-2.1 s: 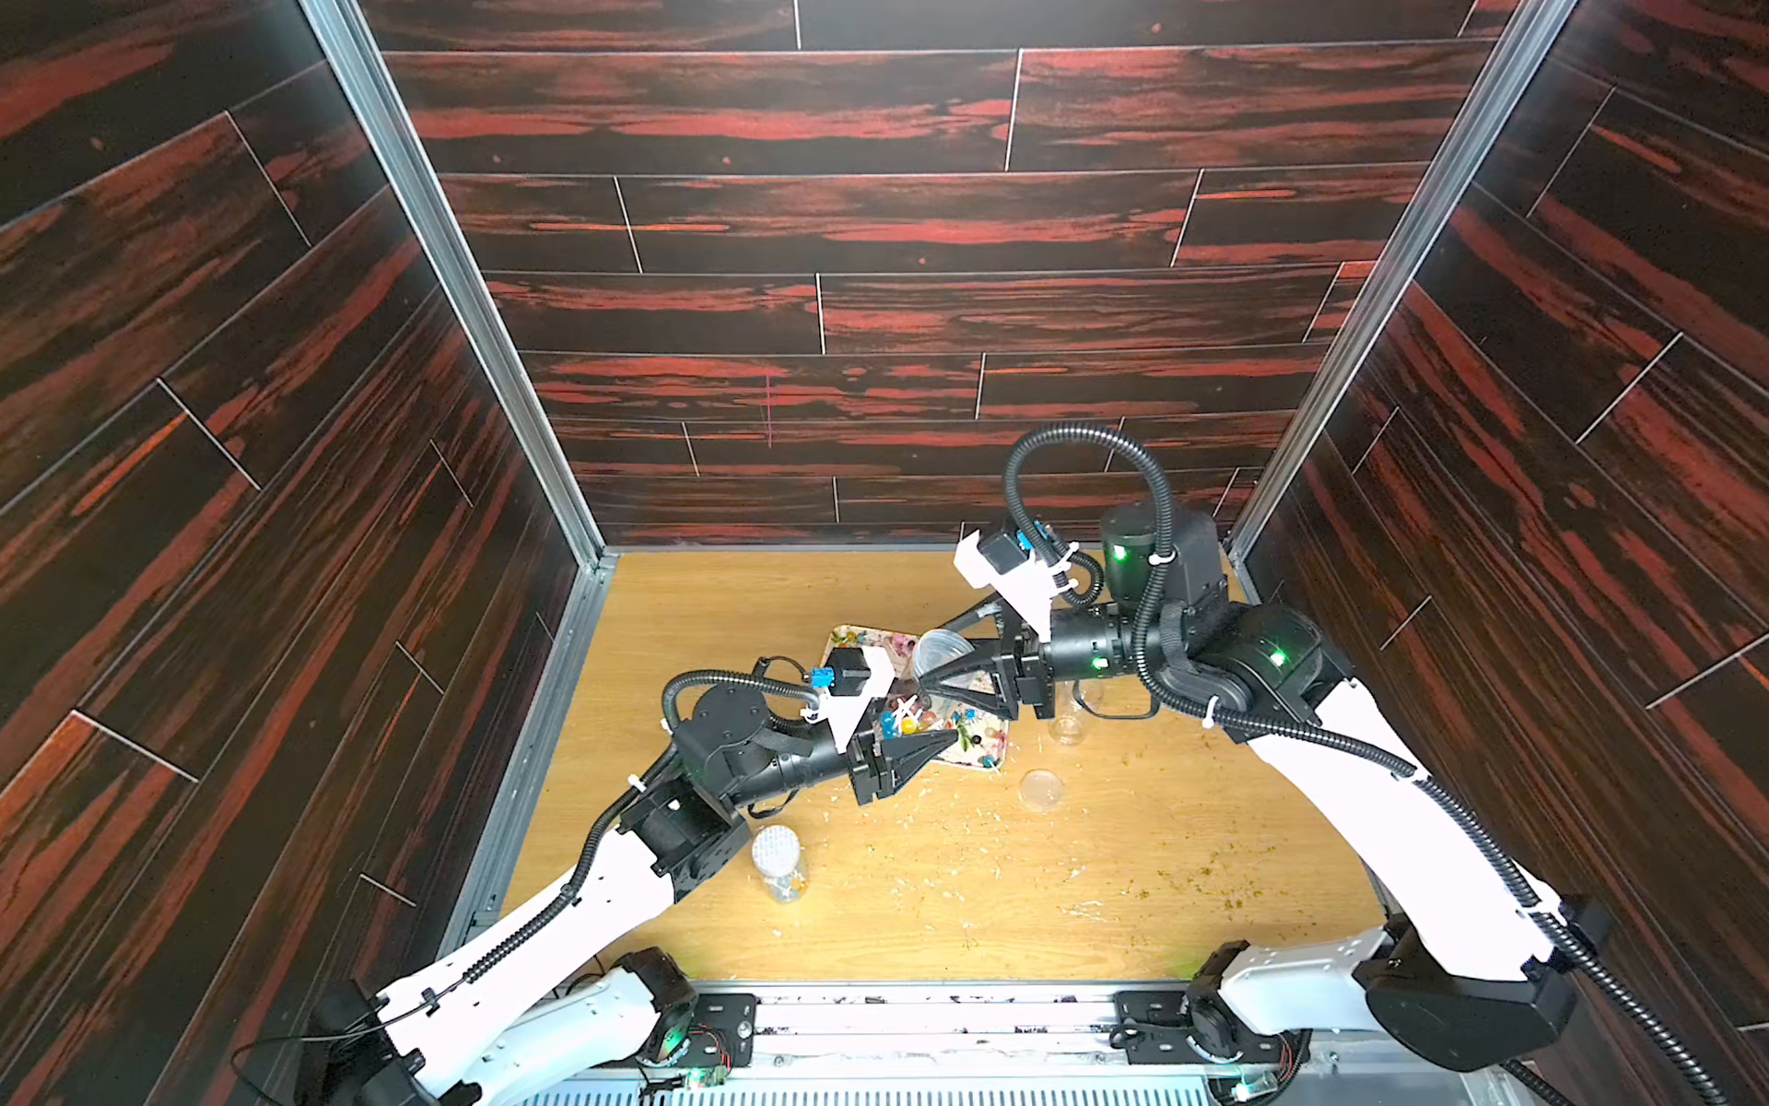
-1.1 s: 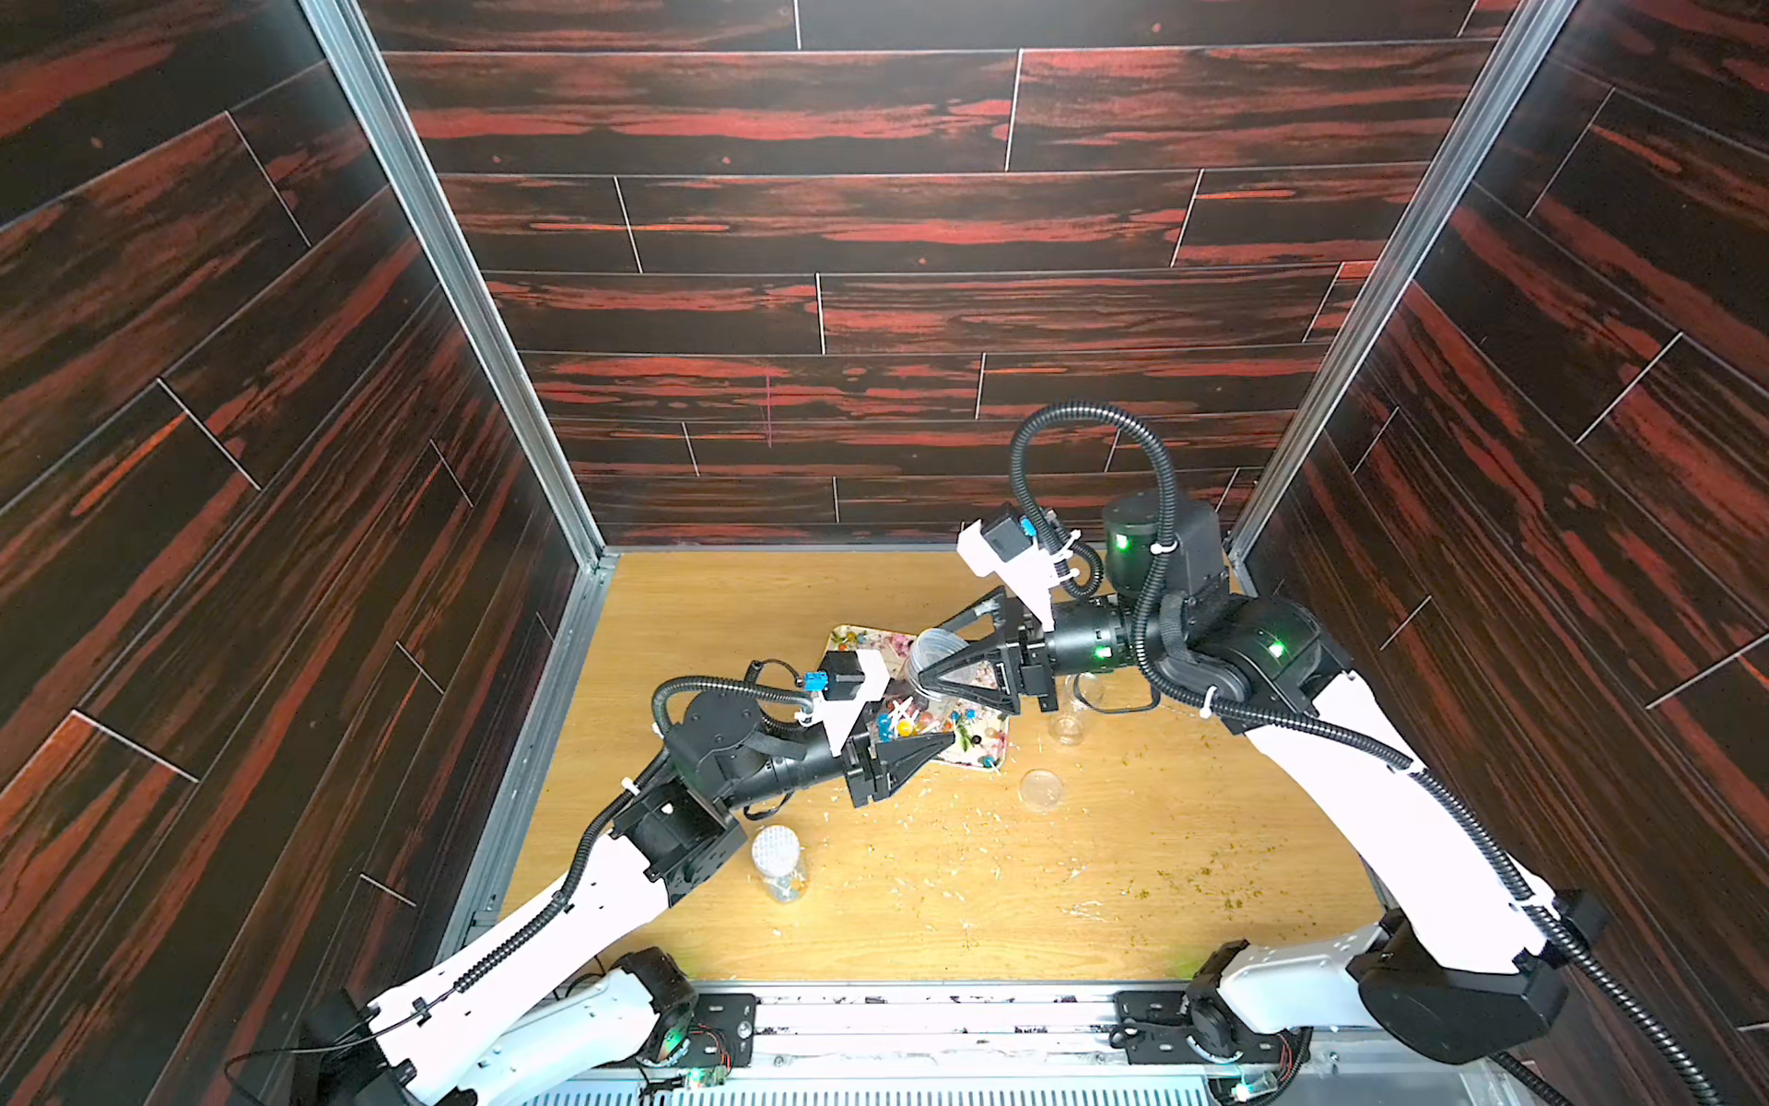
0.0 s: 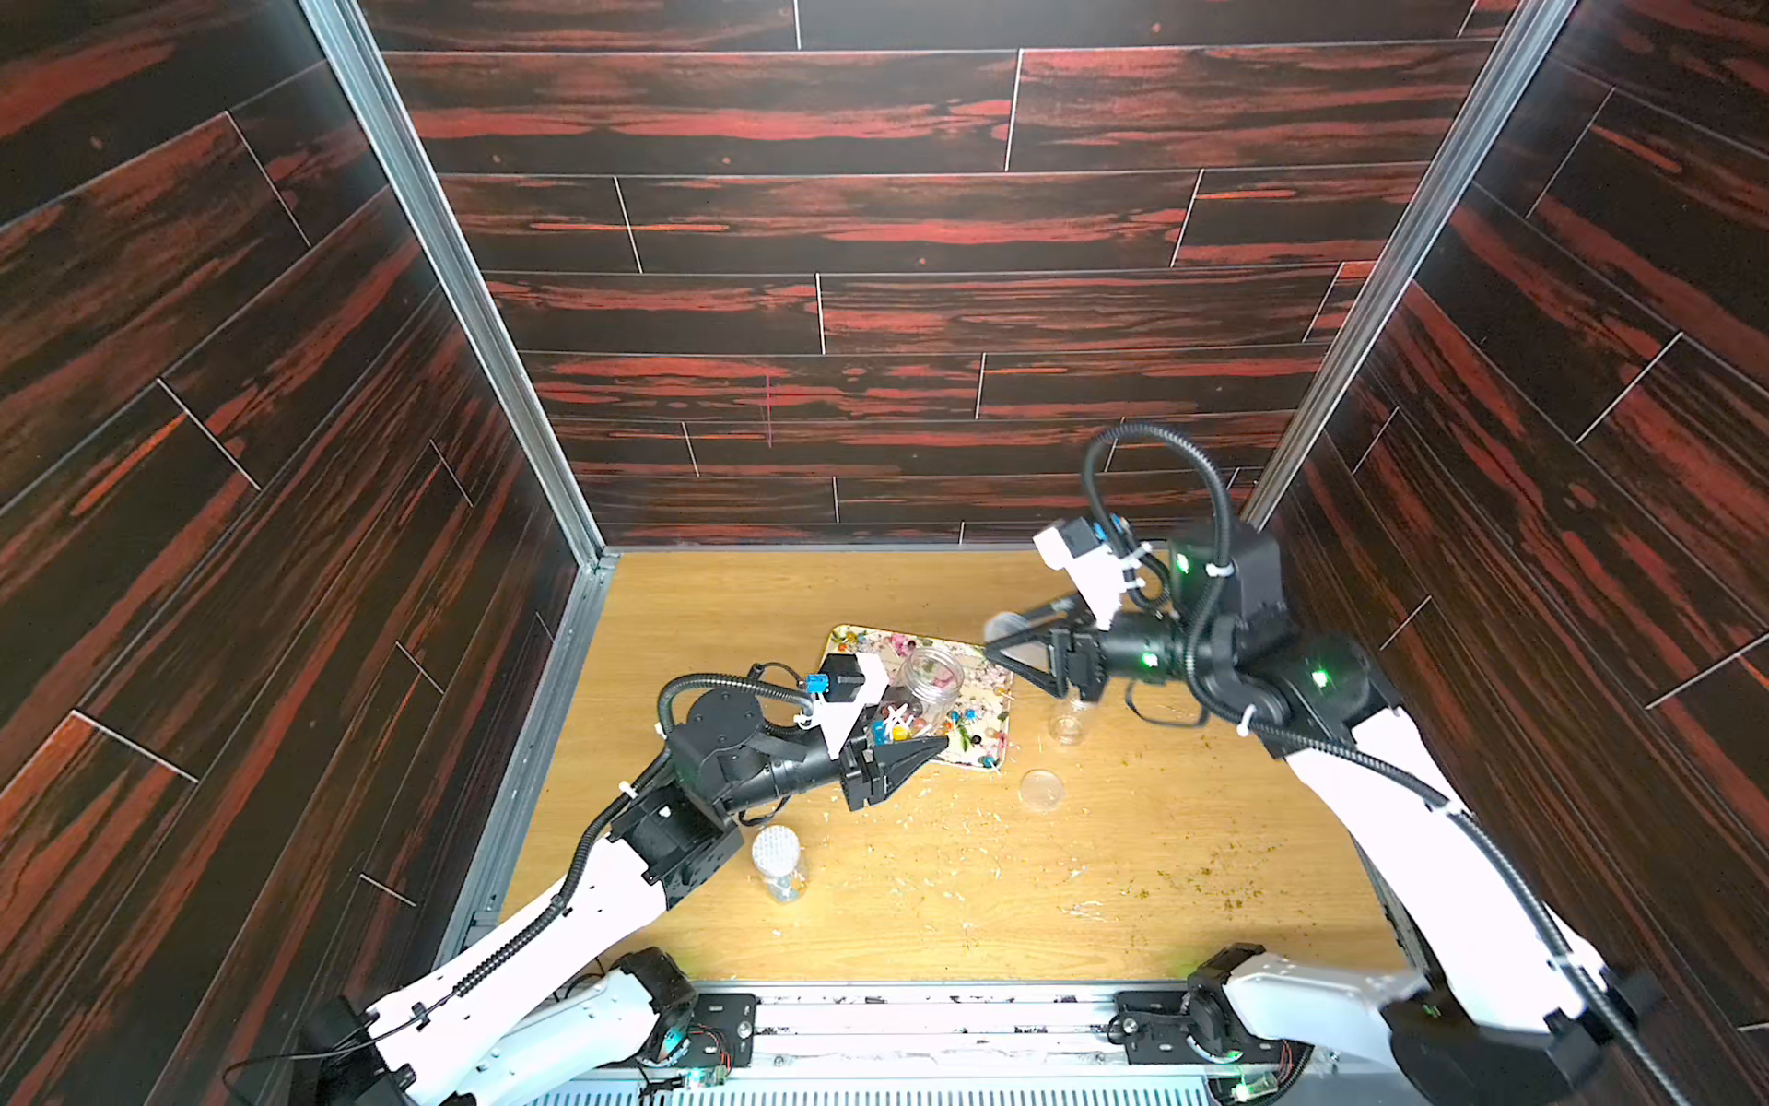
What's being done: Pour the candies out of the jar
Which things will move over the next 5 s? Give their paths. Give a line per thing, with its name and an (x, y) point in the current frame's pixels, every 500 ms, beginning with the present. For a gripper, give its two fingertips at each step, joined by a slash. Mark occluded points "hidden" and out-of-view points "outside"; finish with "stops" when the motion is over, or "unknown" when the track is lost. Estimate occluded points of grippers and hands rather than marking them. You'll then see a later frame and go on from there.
clear plastic jar: (920, 697) (918, 697) (912, 697) (910, 700) (909, 702) (911, 698) (909, 694) (901, 687) (893, 683) stops
translucent round lid: (1006, 633) (1070, 758) hidden hidden hidden (1084, 802) stops
robot's left gripper: (925, 695)/(946, 740) (922, 700)/(943, 744) (919, 702)/(940, 748) (916, 704)/(938, 749) (912, 705)/(935, 750) (915, 708)/(938, 751) (907, 700)/(931, 738) (889, 689)/(915, 719) (886, 699)/(911, 727) (877, 709)/(902, 735) (872, 717)/(895, 742)
robot's right gripper: (988, 648)/(1007, 627) (1049, 747)/(1080, 742) (1080, 804)/(1114, 810) (1072, 807)/(1110, 816) (1058, 791)/(1121, 810) (1073, 741)/(1140, 763) (1098, 746)/(1167, 770) (1112, 753)/(1182, 778) (1125, 763)/(1196, 787) stops

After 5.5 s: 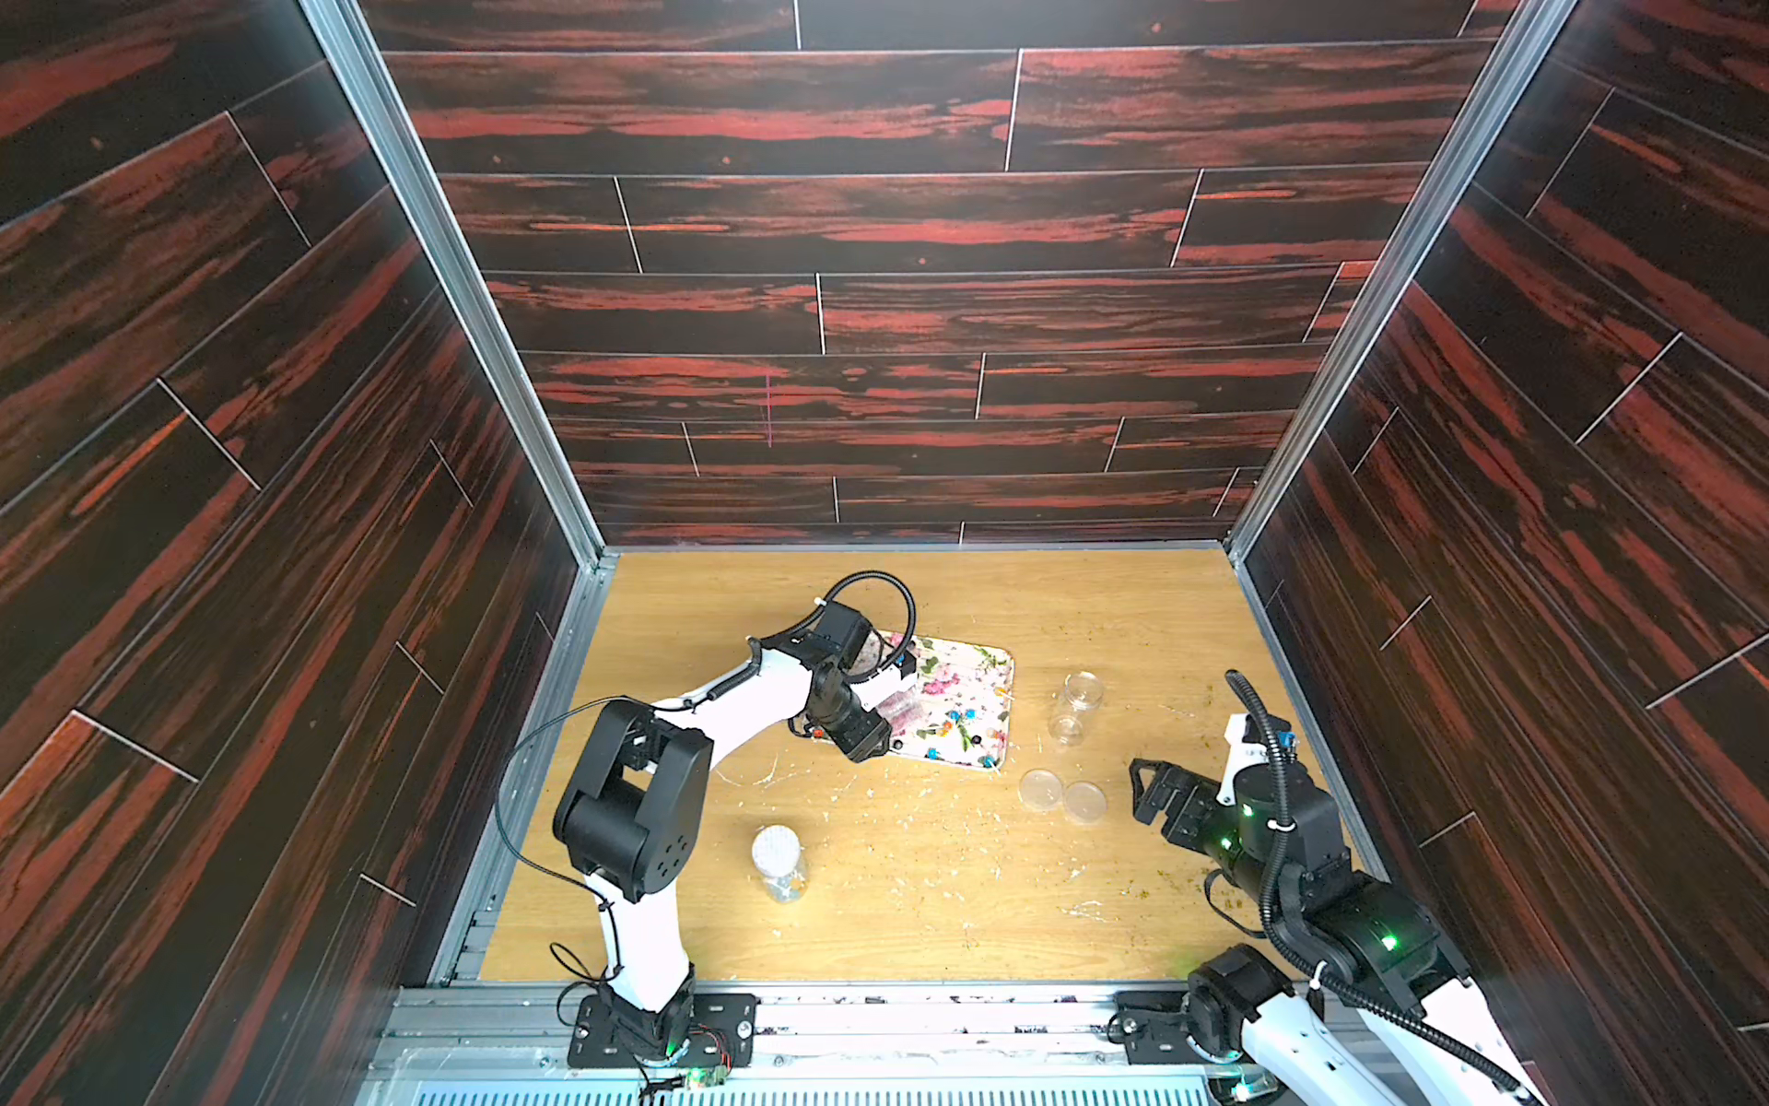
robot's left gripper: (863, 726)/(885, 751) (850, 728)/(870, 755) (842, 708)/(860, 737) (830, 697)/(846, 728) (831, 694)/(842, 727) (831, 689)/(839, 724) (836, 682)/(838, 719) (839, 683)/(838, 721) (838, 687)/(835, 724) (835, 680)/(830, 718) (831, 679)/(819, 715)
robot's right gripper: (1133, 765)/(1203, 791) (1131, 766)/(1201, 791) (1129, 767)/(1198, 792) (1124, 771)/(1192, 796) (1119, 774)/(1188, 798) (1118, 773)/(1186, 797) (1113, 778)/(1180, 801) stops

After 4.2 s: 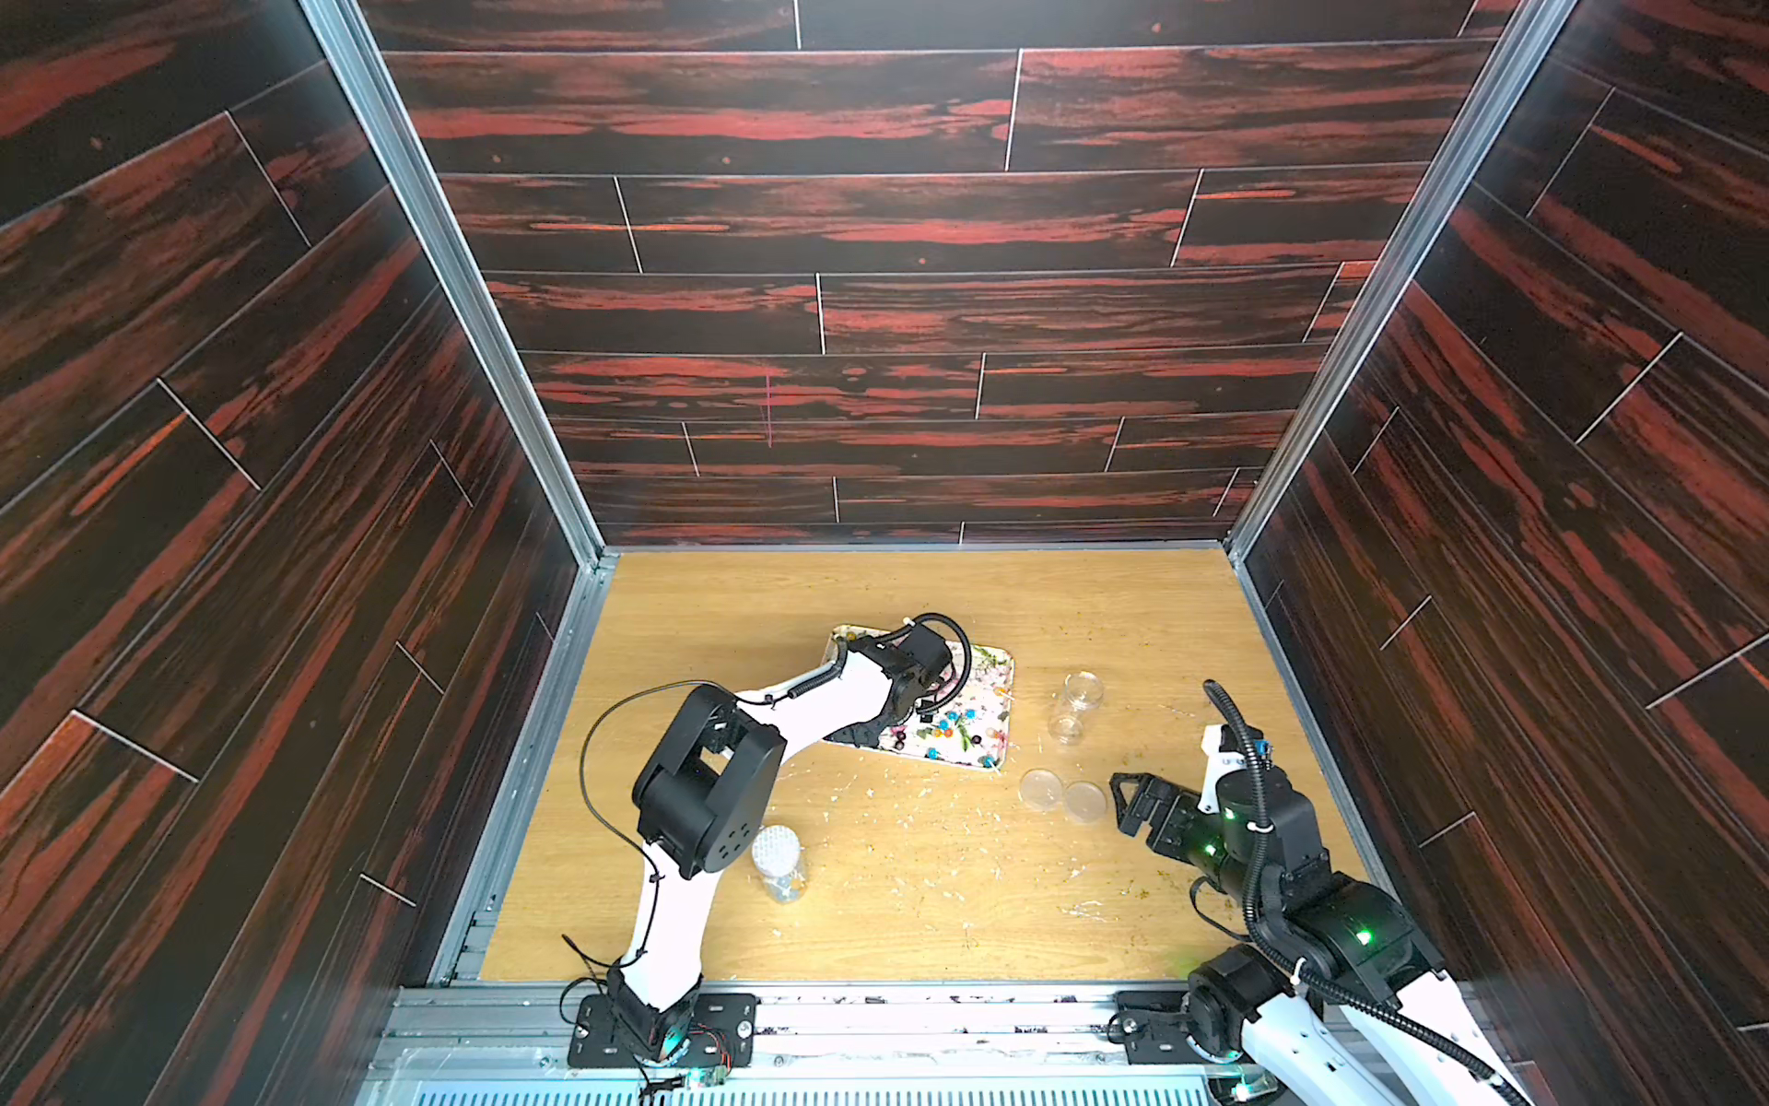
clear plastic jar: (893, 688) (893, 691) (894, 696) (895, 690) (895, 686) (895, 674) (895, 676) (898, 661) (890, 606) (907, 639) (932, 662)
robot's left gripper: (834, 689)/(830, 726) (836, 675)/(829, 713) (832, 670)/(820, 706) (835, 654)/(823, 690) (835, 647)/(825, 684) (831, 653)/(823, 690) (831, 654)/(824, 691) (842, 637)/(843, 676) (854, 587)/(879, 624) (891, 631)/(921, 669) (919, 661)/(944, 704)
robot's right gripper: (1114, 780)/(1179, 804) (1112, 781)/(1177, 804) (1105, 783)/(1168, 804) (1106, 783)/(1168, 804) (1106, 783)/(1168, 804) (1106, 783)/(1168, 804) (1106, 783)/(1168, 804) (1103, 778)/(1167, 800) (1084, 723)/(1135, 737) (1022, 652)/(1055, 654) (1004, 635)/(1018, 636)

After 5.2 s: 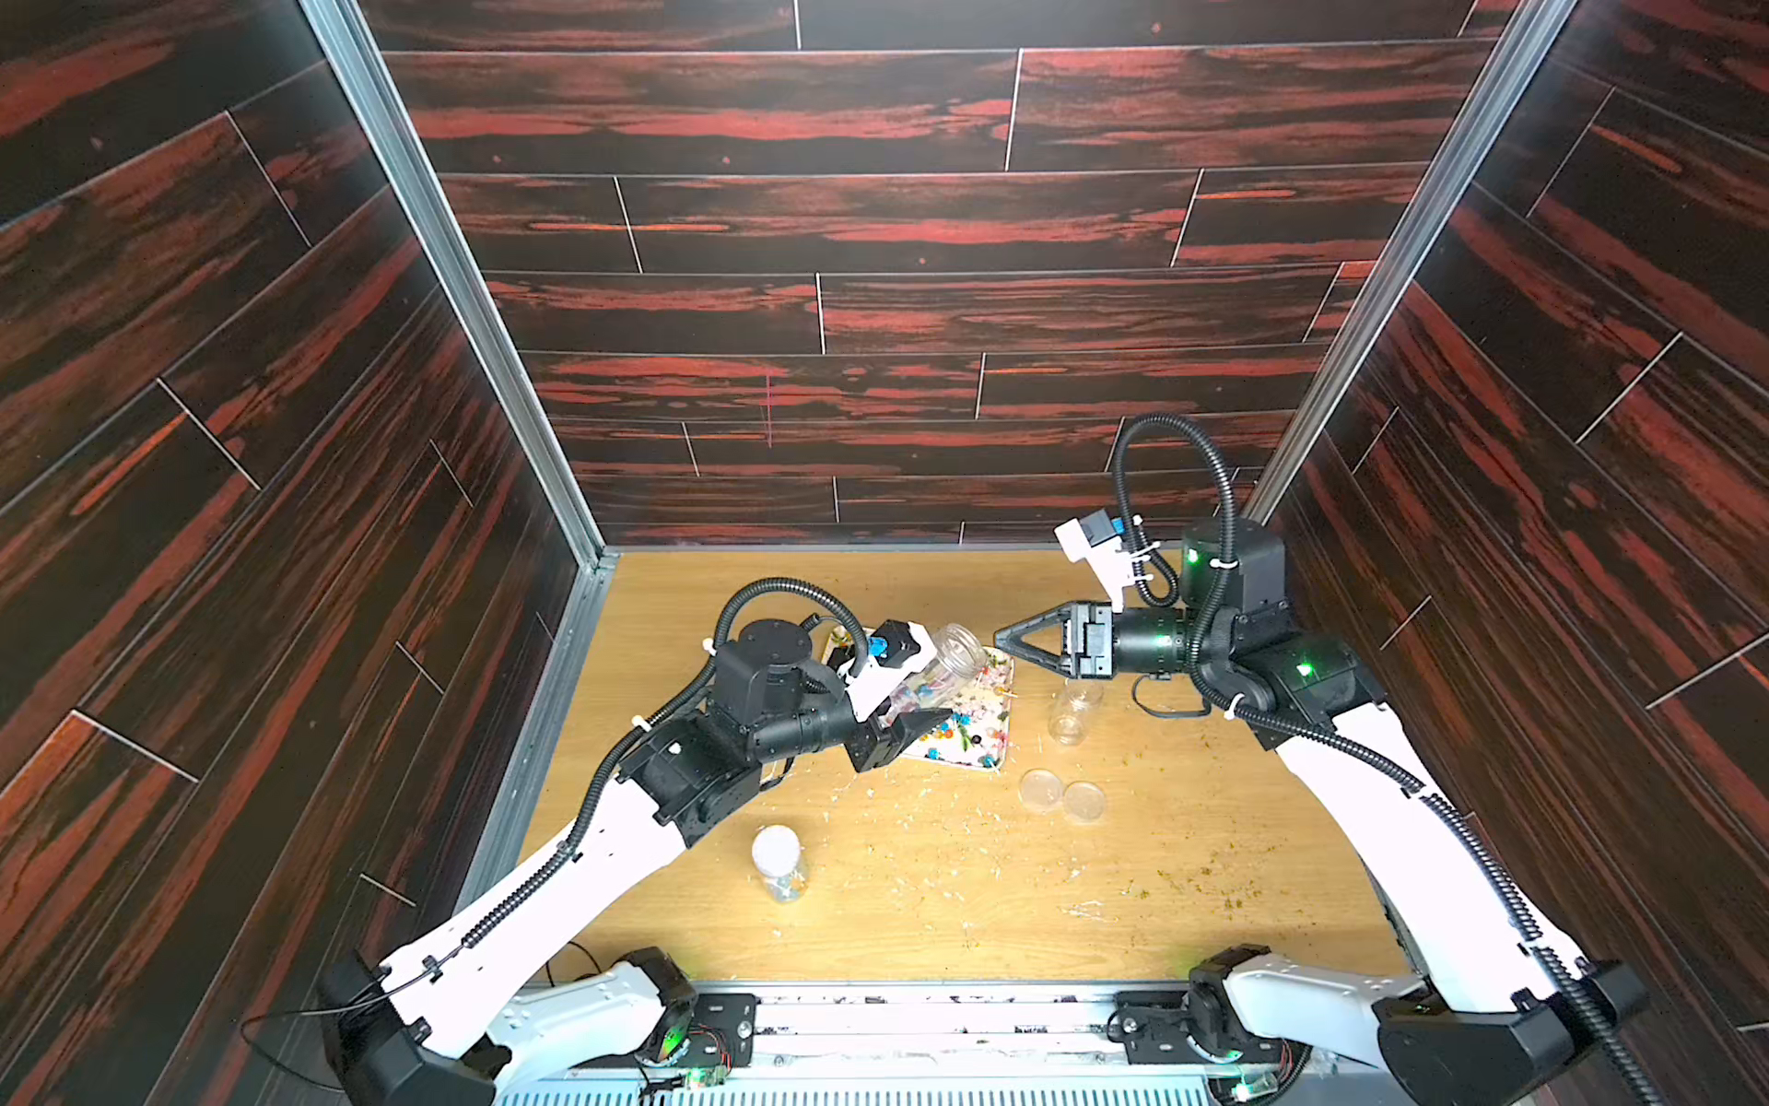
clear plastic jar: (940, 672) (947, 682) (950, 686) (949, 691) (946, 694) (950, 694) (981, 646) (1023, 606) (1079, 611) (1075, 645) (1070, 659)
robot's left gripper: (925, 669)/(949, 713) (936, 680)/(956, 725) (941, 683)/(960, 729) (942, 689)/(959, 736) (938, 698)/(953, 744) (929, 677)/(957, 752) (871, 647)/(917, 732) (835, 680)/(891, 752) (825, 699)/(882, 767) stops
robot's right gripper: (997, 638)/(1008, 638) (985, 648)/(993, 650) (982, 665)/(991, 665) (970, 675)/(977, 675) (969, 684)/(972, 683) (974, 693)/(976, 693) (975, 688)/(978, 688) (1084, 586)/(1088, 587) (1116, 596)/(1121, 595) (1100, 631)/(1104, 631) (1094, 642)/(1098, 641)

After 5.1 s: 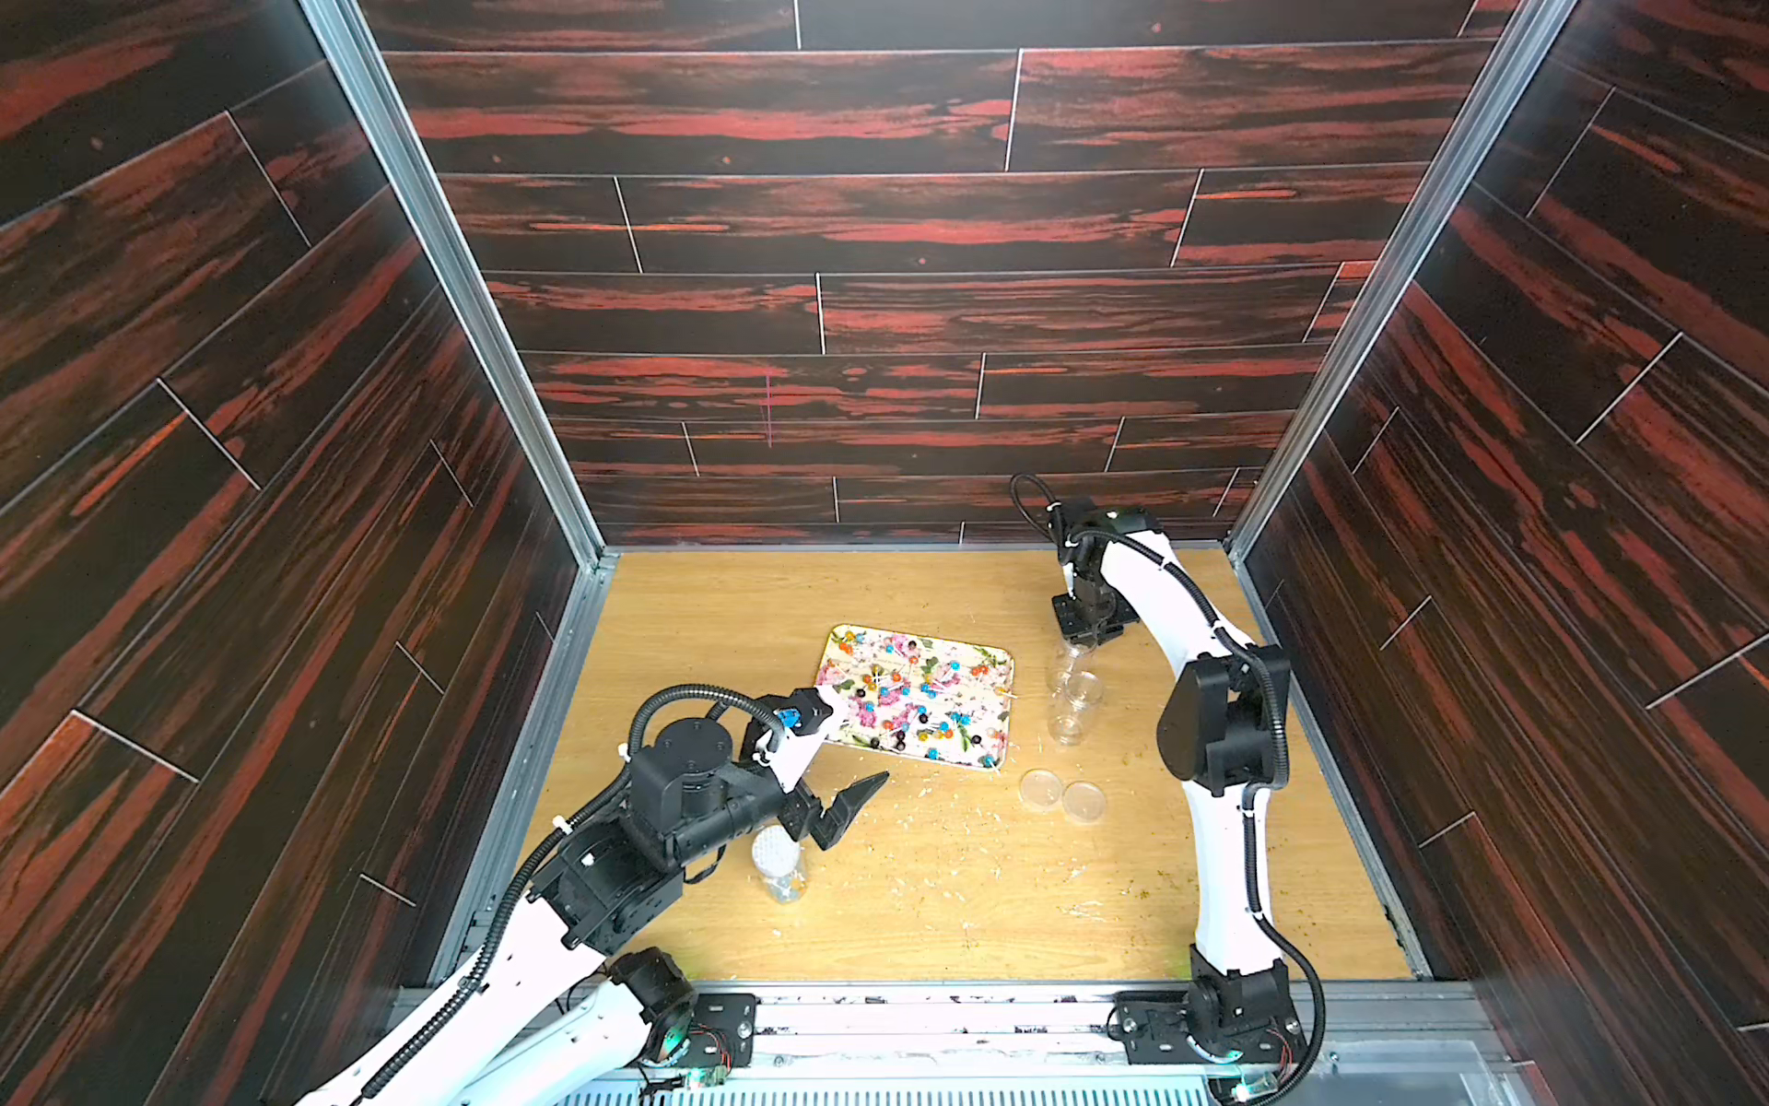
clear candy jar with whitish lid: (779, 863) (779, 863) (779, 863) (779, 863) (779, 863) (779, 863) (779, 863) (780, 861) (782, 855) (847, 790) (922, 761)
robot's left gripper: (831, 708)/(886, 778) (831, 710)/(885, 779) (824, 702)/(883, 766) (740, 682)/(821, 708) (648, 699)/(729, 683) (654, 734)/(721, 702) (660, 741)/(725, 709) (663, 744)/(728, 713) (664, 744)/(729, 713) (711, 716)/(775, 711) (794, 699)/(834, 729)
robot's right gripper: (1091, 643)/(1102, 641) (1083, 634)/(1111, 628) (1098, 590)/(1133, 585) (1069, 640)/(1109, 635) (917, 788)/(966, 743) (804, 848)/(845, 783) (760, 882)/(794, 813) (755, 868)/(790, 810) (757, 852)/(781, 815) (821, 787)/(848, 754) (905, 750)/(932, 720)

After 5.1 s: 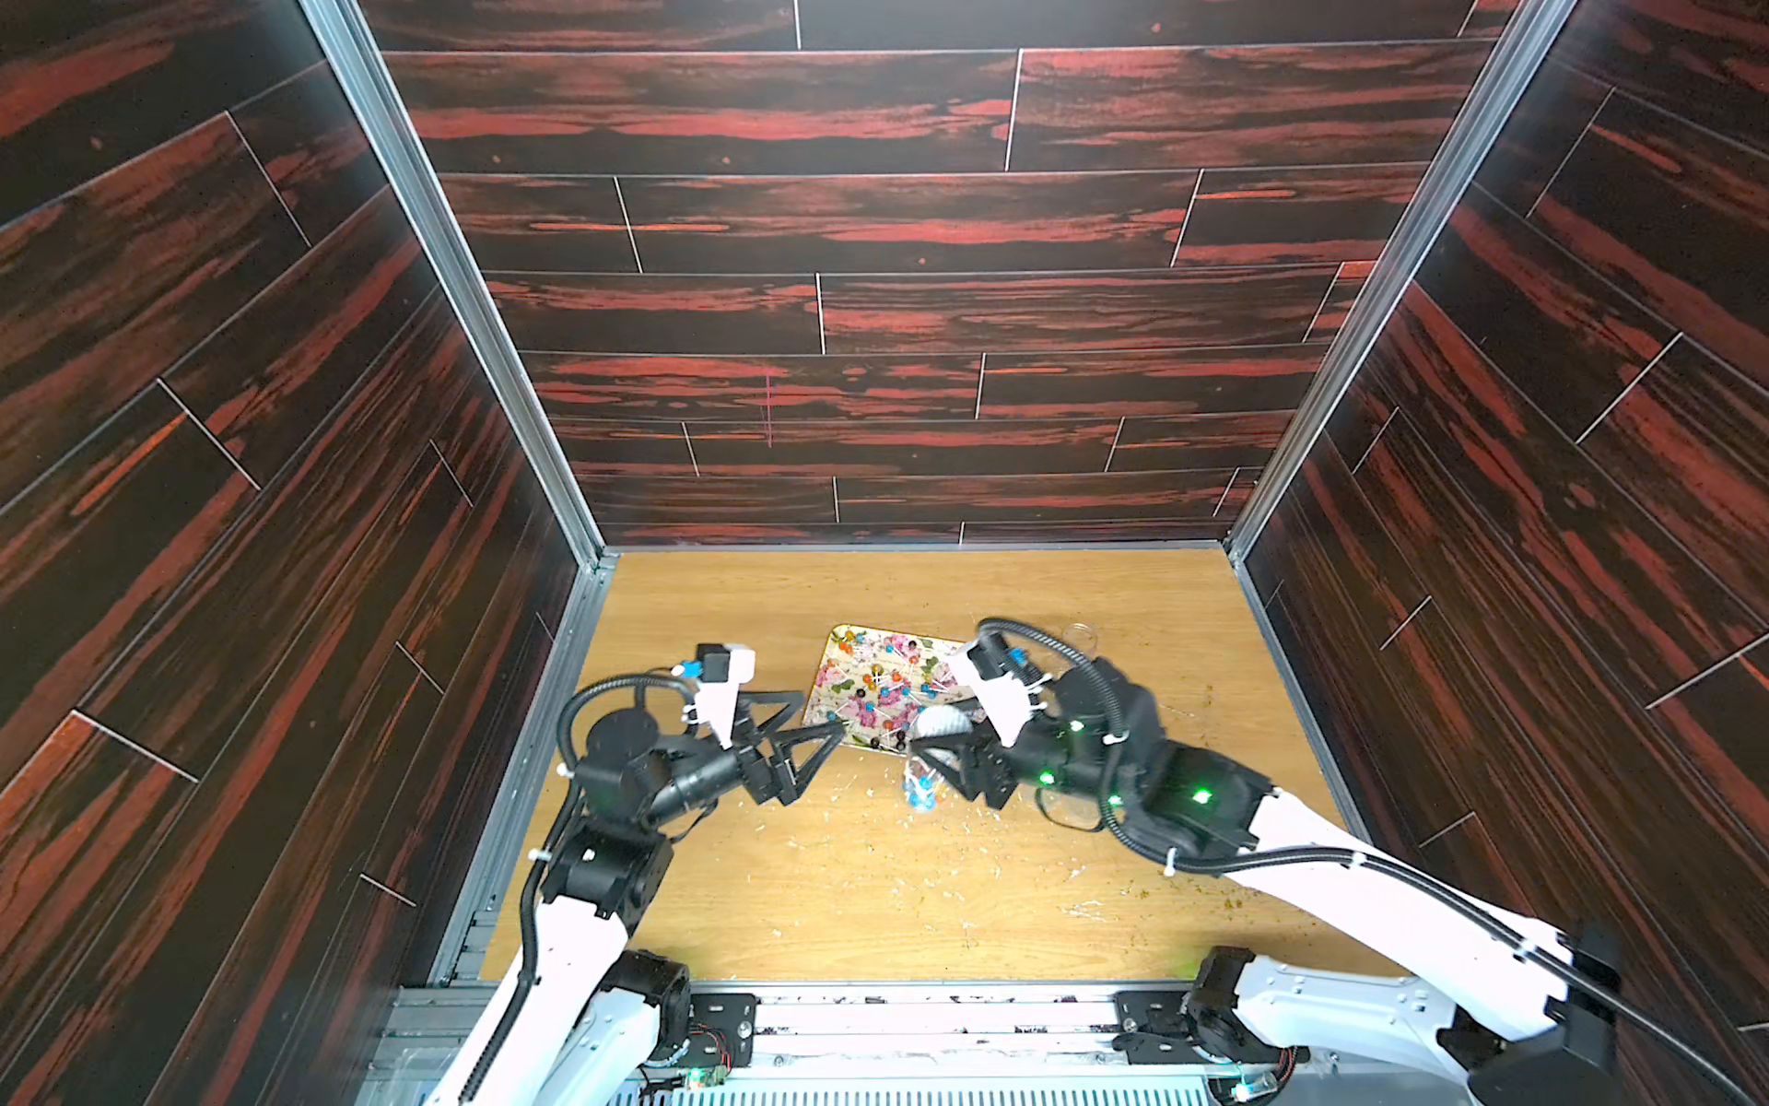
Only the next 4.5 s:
clear candy jar with whitish lid: (932, 758) (955, 750) (957, 743) (948, 738) (940, 735) (937, 733) stops
robot's left gripper: (804, 697)/(843, 729) (885, 707)/(911, 763) (911, 715)/(932, 778) (926, 724)/(944, 784) (938, 729)/(954, 788) (940, 734)/(953, 785) (943, 740)/(952, 780) (943, 740)/(952, 779) (939, 732)/(952, 770) (931, 732)/(946, 770)
robot's right gripper: (913, 745)/(939, 714) (939, 730)/(964, 703) (945, 717)/(968, 693) (938, 716)/(954, 691) (931, 717)/(947, 693) (931, 714)/(947, 691) (928, 713)/(944, 690) (927, 713)/(943, 690) (920, 717)/(944, 683) (934, 685)/(966, 664)

